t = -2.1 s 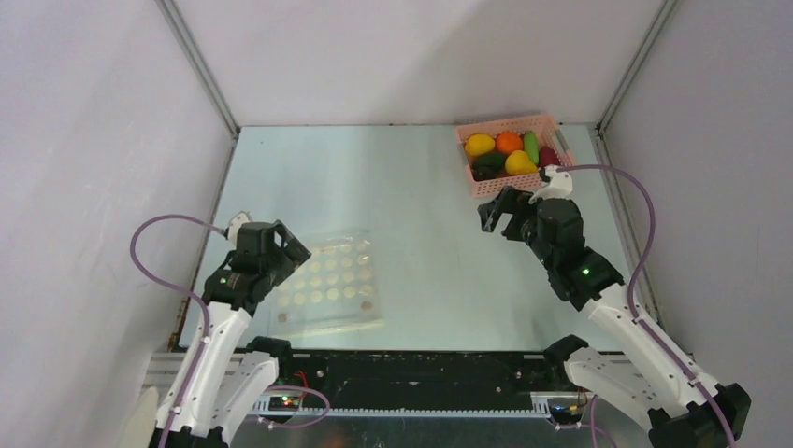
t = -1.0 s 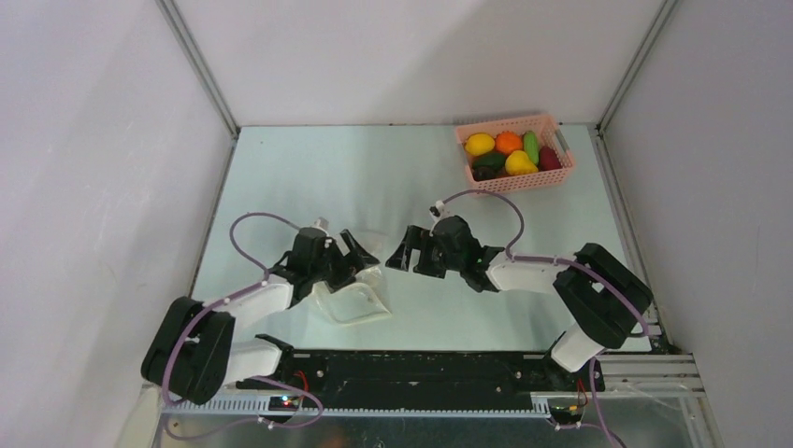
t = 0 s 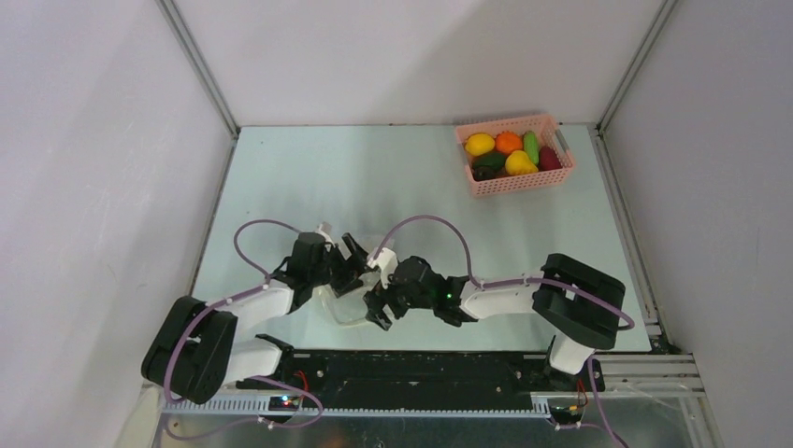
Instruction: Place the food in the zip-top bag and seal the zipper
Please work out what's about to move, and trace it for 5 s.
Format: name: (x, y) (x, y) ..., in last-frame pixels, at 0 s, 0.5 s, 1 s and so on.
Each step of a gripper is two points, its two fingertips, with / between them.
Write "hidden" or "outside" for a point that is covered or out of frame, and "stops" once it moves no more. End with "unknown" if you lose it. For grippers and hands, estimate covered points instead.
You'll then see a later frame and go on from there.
clear dotted zip-top bag: (356, 280) (354, 280) (363, 231) (403, 223) (415, 226) (416, 224) (405, 218) (382, 209) (378, 207) stops
left gripper: (369, 265)/(347, 235) (369, 267)/(343, 238) (322, 200)/(310, 229) (363, 203)/(325, 179) (393, 218)/(360, 183) (399, 230)/(368, 194) (384, 236)/(368, 212) (359, 225)/(354, 217) (361, 229)/(358, 224) (354, 221)/(353, 217) (357, 211)/(356, 207)
right gripper: (368, 312)/(385, 328) (375, 295)/(392, 311) (383, 249)/(389, 254) (400, 225)/(403, 230) (400, 232)/(405, 238) (401, 237)/(408, 253) (404, 237)/(410, 260) (402, 230)/(409, 251) (378, 215)/(387, 234) (414, 219)/(416, 226) (410, 216)/(415, 228)

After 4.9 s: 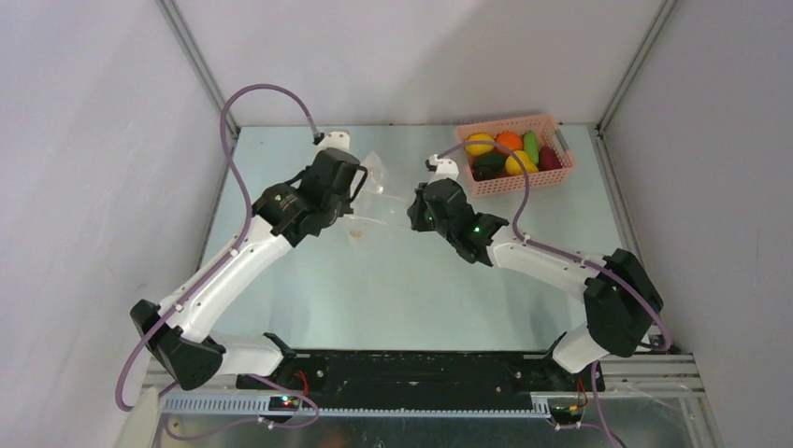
left gripper: (353, 212)/(352, 208) (378, 206)/(376, 203) (385, 202)/(382, 199) (389, 200)/(386, 198) stops
right gripper: (409, 217)/(414, 229) (414, 213)/(423, 226) (455, 185)/(468, 195) (477, 154)/(497, 161) (478, 161)/(501, 167) (476, 164)/(500, 172) (487, 158)/(504, 165) (505, 145)/(516, 152) (511, 137)/(523, 146) (492, 144)/(511, 155) (478, 151)/(502, 164)

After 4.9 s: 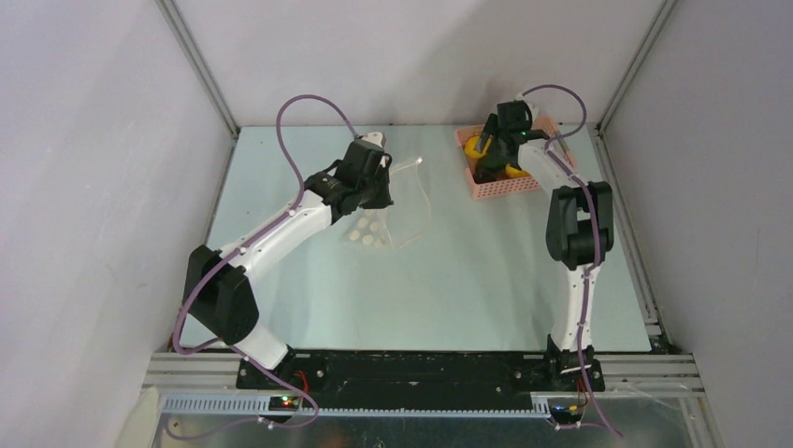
clear dotted zip-top bag: (387, 205) (387, 205) (387, 205) (388, 206) (390, 208) (392, 210) (394, 213) stops
dark green avocado: (493, 162) (493, 161) (493, 160) (471, 163) (438, 168) (404, 202) (396, 215) (388, 228) (385, 233) stops
right gripper: (477, 150)/(502, 163) (480, 156)/(503, 165) (483, 161)/(505, 166) (465, 168)/(485, 174) (434, 175)/(452, 185) (420, 196)/(441, 207) (444, 184)/(464, 197) (468, 172)/(486, 186) (485, 162)/(504, 172) (497, 157)/(519, 163) (502, 161)/(527, 164)

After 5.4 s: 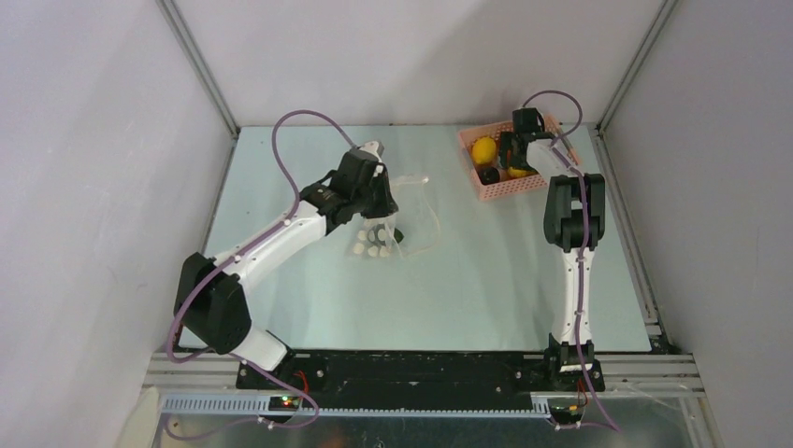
clear dotted zip-top bag: (396, 219) (396, 219) (396, 219) (395, 219) (395, 219) (395, 226) (394, 236) stops
dark green avocado: (387, 235) (387, 235) (387, 235) (386, 235) (386, 236) (385, 246) (382, 260) (379, 262) stops
yellow pear: (522, 166) (520, 165) (524, 149) (488, 159) (444, 186) (419, 223) (411, 230) (405, 237) (399, 244) stops
right gripper: (503, 165)/(529, 167) (504, 163)/(529, 166) (509, 146)/(533, 151) (473, 160)/(500, 169) (433, 185)/(451, 204) (413, 217)/(419, 239) (398, 241)/(423, 244) (403, 228)/(426, 237) (408, 214)/(429, 230) (479, 163)/(495, 176) (480, 153)/(502, 163)

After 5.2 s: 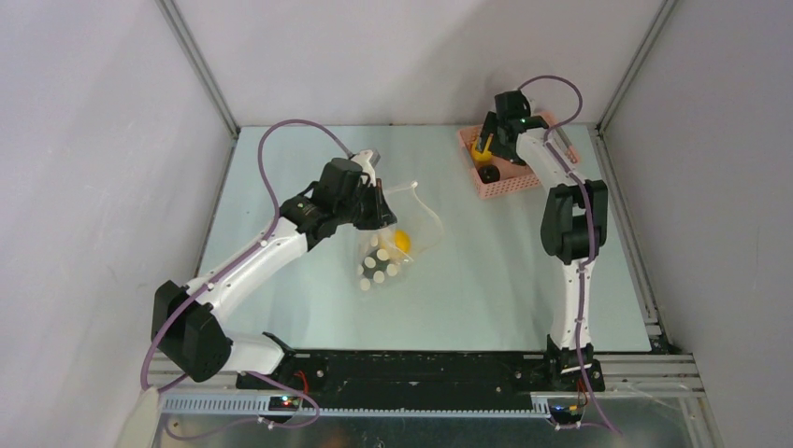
clear dotted zip-top bag: (396, 236) (396, 236) (396, 236) (396, 236) (396, 236) (396, 236) (394, 243) (391, 250) (390, 254) (411, 244) (415, 229)
dark green avocado: (377, 265) (377, 265) (377, 265) (377, 265) (377, 265) (377, 265) (385, 272) (394, 279) (394, 285) (412, 283) (399, 260)
yellow pear: (399, 244) (399, 244) (399, 244) (399, 244) (399, 244) (399, 244) (397, 249) (394, 254) (390, 259) (407, 257) (412, 232)
dark purple mangosteen: (489, 173) (489, 176) (489, 179) (489, 178) (507, 146) (448, 199) (429, 208) (412, 214) (406, 230) (424, 229) (421, 229)
yellow lemon: (483, 149) (483, 152) (482, 155) (483, 158) (495, 168) hidden hidden (492, 165) (493, 166) (494, 167) hidden
right gripper: (481, 149)/(506, 157) (478, 167)/(505, 177) (480, 176)/(504, 180) (481, 173)/(503, 178) (500, 138)/(520, 149) (431, 185)/(458, 200) (413, 195)/(438, 209) (399, 203)/(420, 216) (393, 205)/(415, 217) (416, 202)/(437, 208) (463, 166)/(484, 177)

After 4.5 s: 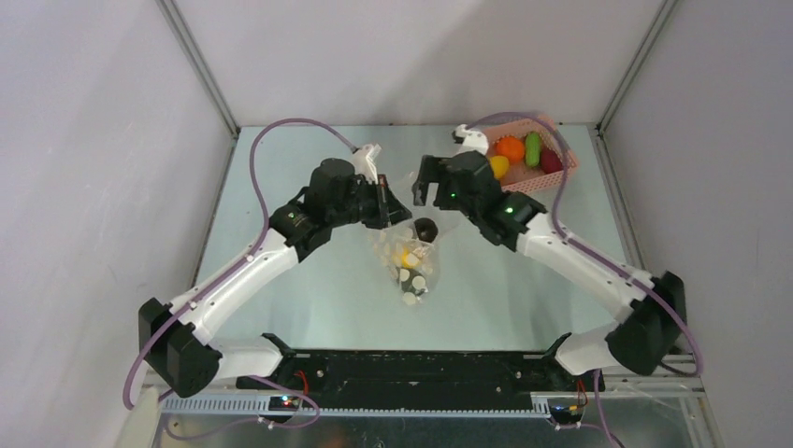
dark green avocado: (413, 283) (399, 260) stops
yellow pear: (408, 257) (412, 232) (410, 232) (409, 233) (408, 233) stops
dark purple mangosteen: (425, 229) (421, 230) (420, 240) (419, 249) stops
yellow lemon: (494, 167) hidden hidden (487, 171) (486, 171) (486, 172) (490, 167) (496, 160) (500, 155) (462, 189) (426, 222)
right gripper: (416, 202)/(437, 208) (463, 166)/(484, 177) (474, 154)/(492, 170) (482, 146)/(498, 165) (478, 153)/(498, 172) (474, 160)/(498, 179) (479, 157)/(503, 176) (487, 151)/(509, 170) (492, 148)/(513, 165) (452, 181)/(473, 198) (413, 214)/(434, 231)

